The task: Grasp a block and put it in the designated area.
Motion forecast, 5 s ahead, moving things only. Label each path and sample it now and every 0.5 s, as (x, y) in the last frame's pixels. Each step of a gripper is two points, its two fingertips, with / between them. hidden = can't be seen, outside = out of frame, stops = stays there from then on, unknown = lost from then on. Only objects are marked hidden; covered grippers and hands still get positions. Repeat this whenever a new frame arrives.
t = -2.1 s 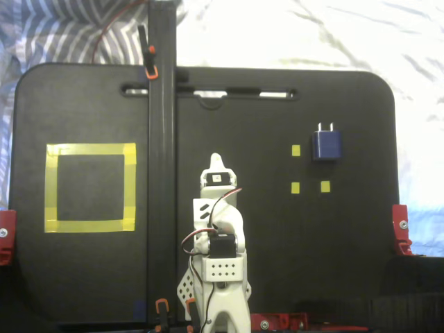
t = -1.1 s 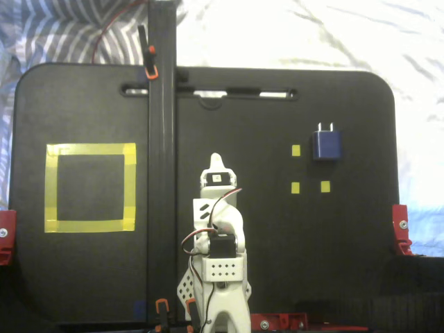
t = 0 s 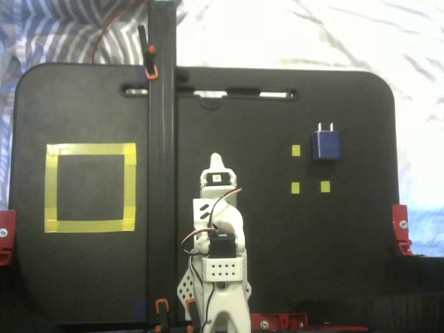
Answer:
white robot gripper: (215, 154)/(216, 159) (215, 154)/(216, 159) (216, 154)/(217, 159) (224, 149)/(225, 154) (242, 131)/(243, 135) (268, 128)/(271, 131) (306, 136)/(311, 139) (325, 142)/(331, 143) (334, 145)/(340, 146) (313, 142)/(341, 147) (298, 143)/(340, 148)

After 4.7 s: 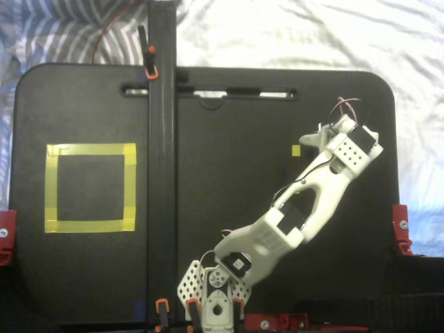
blue wall charger: (327, 144) (327, 144) (328, 144) (324, 143) (316, 138) (312, 133) hidden hidden hidden hidden hidden
white robot gripper: (300, 141)/(341, 147) (297, 144)/(340, 148) (309, 146)/(340, 148) (311, 145)/(336, 147) (303, 139)/(330, 142) (278, 133)/(305, 132) (231, 129)/(256, 120) (183, 130)/(207, 113) (141, 150)/(156, 125) (109, 174)/(117, 146) (99, 188)/(104, 160)

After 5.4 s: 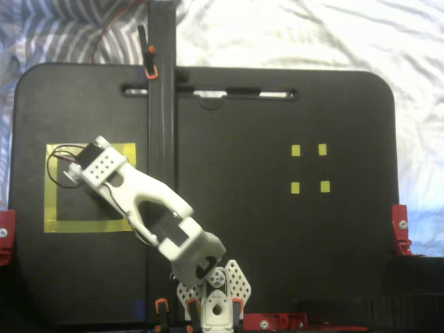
white robot gripper: (101, 190)/(105, 163) (98, 194)/(102, 167) (91, 202)/(100, 170) (84, 202)/(97, 165) (91, 182)/(98, 162) (100, 166)/(103, 156) (144, 140)/(147, 135) (207, 109)/(212, 107) (231, 97)/(235, 98) (228, 106)/(230, 110) (219, 121)/(220, 126)

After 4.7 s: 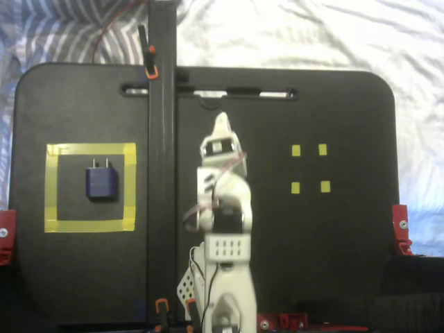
white robot gripper: (223, 113)/(225, 117) (216, 126)/(217, 131) (214, 136)/(214, 141) (214, 146)/(215, 151) (213, 153)/(214, 158) stops

